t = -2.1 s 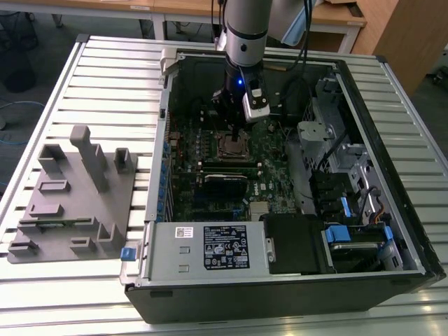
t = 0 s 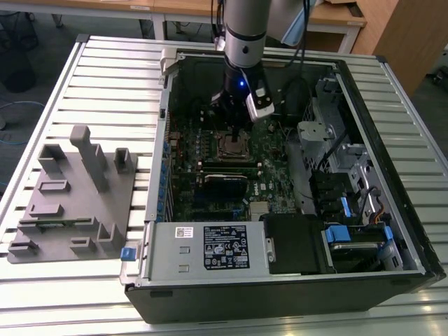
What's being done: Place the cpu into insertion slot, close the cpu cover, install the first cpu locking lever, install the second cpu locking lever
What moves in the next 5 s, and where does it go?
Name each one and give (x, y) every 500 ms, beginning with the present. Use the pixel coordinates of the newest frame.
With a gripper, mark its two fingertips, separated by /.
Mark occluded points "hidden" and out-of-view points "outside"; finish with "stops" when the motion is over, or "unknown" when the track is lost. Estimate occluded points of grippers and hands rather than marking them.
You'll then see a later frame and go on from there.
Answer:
black robot gripper: (233, 143)/(236, 142) (230, 144)/(233, 143) (227, 144)/(229, 144) (223, 145)/(226, 144) stops

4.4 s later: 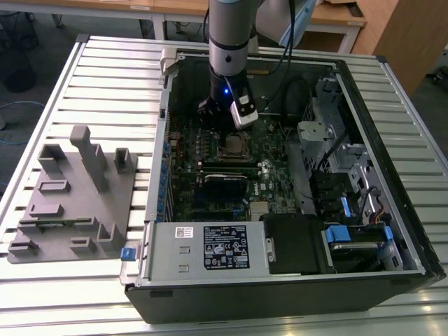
black robot gripper: (221, 148)/(224, 147) (221, 148)/(224, 147) (221, 148)/(224, 147) (221, 148)/(224, 147) (221, 147)/(224, 146) (221, 146)/(224, 145) (221, 144)/(224, 143) (222, 143)/(225, 142) (226, 143)/(229, 142) (230, 143)/(232, 142) (232, 143)/(234, 142)

